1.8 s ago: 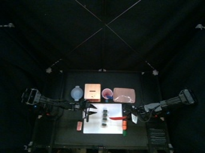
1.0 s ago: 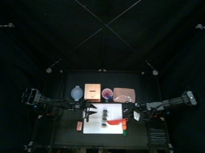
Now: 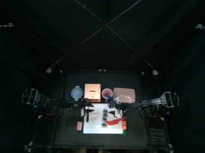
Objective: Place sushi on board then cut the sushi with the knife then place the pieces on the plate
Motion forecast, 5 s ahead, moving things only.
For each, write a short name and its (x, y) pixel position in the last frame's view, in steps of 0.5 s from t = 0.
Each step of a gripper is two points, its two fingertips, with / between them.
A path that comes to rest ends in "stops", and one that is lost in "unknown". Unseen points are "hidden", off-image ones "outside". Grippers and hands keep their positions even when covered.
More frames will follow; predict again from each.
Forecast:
sushi roll piece: (105, 112) (105, 112) (105, 112) (106, 112) (112, 108) (118, 100) (119, 95) stops
sushi roll piece: (105, 115) (105, 115) (105, 115) (105, 115) (105, 115) (105, 115) (105, 115) (105, 115) (105, 115) (105, 115) (110, 110)
robot's right gripper: (111, 113)/(112, 107) (107, 113)/(108, 106) (106, 113)/(107, 107) (107, 113)/(108, 107) (111, 110)/(112, 106) (120, 100)/(122, 96) (120, 97)/(124, 93) (113, 111)/(114, 105) (108, 118)/(109, 111) (106, 118)/(107, 112) (109, 112)/(110, 108)

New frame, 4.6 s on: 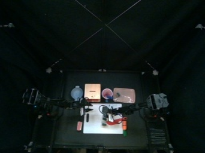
sushi roll piece: (105, 115) (111, 109) (117, 102) (123, 95) stops
sushi roll piece: (104, 120) (104, 120) (104, 120) (104, 120) (104, 120) (104, 120) (105, 119) (105, 119) (114, 111) (123, 102) (128, 99)
robot's right gripper: (106, 118)/(107, 112) (112, 110)/(113, 106) (124, 98)/(127, 95) (124, 97)/(128, 93) (114, 113)/(115, 107) (107, 120)/(109, 114) (106, 122)/(107, 115) (106, 121)/(107, 116) (113, 113)/(114, 109) (126, 102)/(129, 99) (128, 101)/(132, 97)

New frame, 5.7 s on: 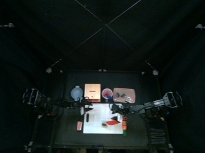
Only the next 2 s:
sushi roll piece: (104, 125) (104, 125) (107, 120) (116, 109) (124, 97)
robot's right gripper: (113, 119)/(114, 113) (107, 126)/(108, 119) (105, 128)/(105, 121) (110, 120)/(110, 115) (124, 101)/(127, 98)

